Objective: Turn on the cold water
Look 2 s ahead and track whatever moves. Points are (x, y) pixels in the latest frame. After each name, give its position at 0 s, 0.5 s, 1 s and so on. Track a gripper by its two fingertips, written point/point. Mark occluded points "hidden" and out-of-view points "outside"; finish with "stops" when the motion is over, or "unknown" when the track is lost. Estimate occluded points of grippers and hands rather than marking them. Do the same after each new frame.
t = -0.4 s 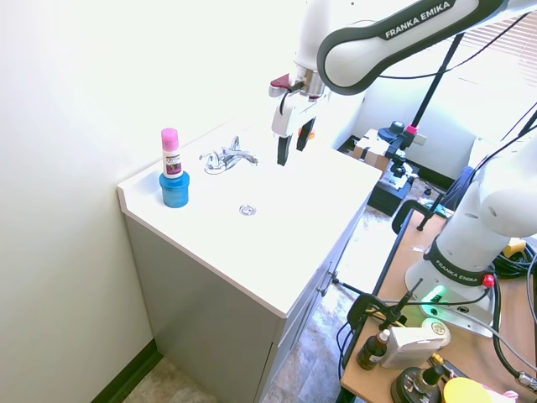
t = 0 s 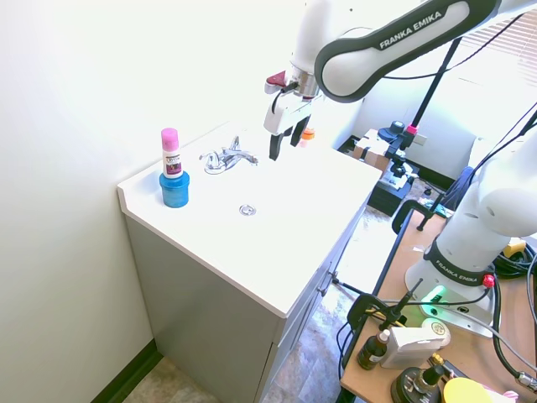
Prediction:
white robot gripper with black fingers: (274, 160)/(294, 146) (239, 136)/(262, 126) (236, 134)/(259, 124) (243, 136)/(267, 128) (250, 140)/(274, 130)

